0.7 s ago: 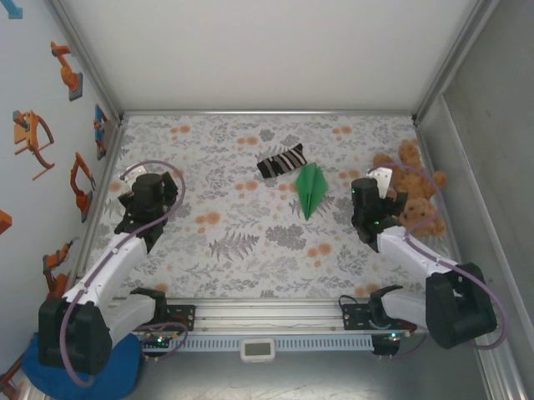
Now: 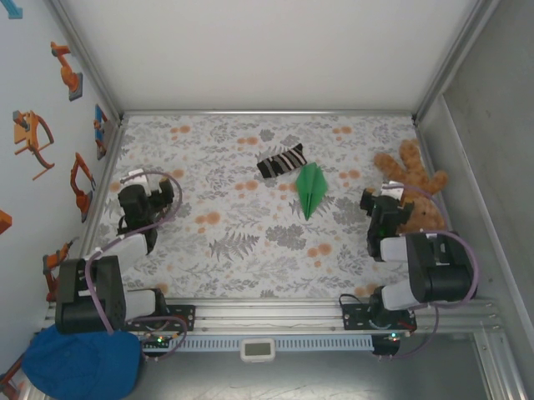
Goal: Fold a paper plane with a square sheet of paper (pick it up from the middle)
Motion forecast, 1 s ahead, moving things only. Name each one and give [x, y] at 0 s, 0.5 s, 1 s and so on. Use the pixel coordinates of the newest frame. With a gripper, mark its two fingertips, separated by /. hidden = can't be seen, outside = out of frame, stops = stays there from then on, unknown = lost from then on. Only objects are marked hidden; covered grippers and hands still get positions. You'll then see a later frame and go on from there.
robot's left gripper: [134, 187]/[163, 182] [148, 192]/[175, 189] [149, 187]/[177, 185]
robot's right gripper: [374, 191]/[403, 199] [367, 186]/[395, 192] [366, 183]/[394, 188]

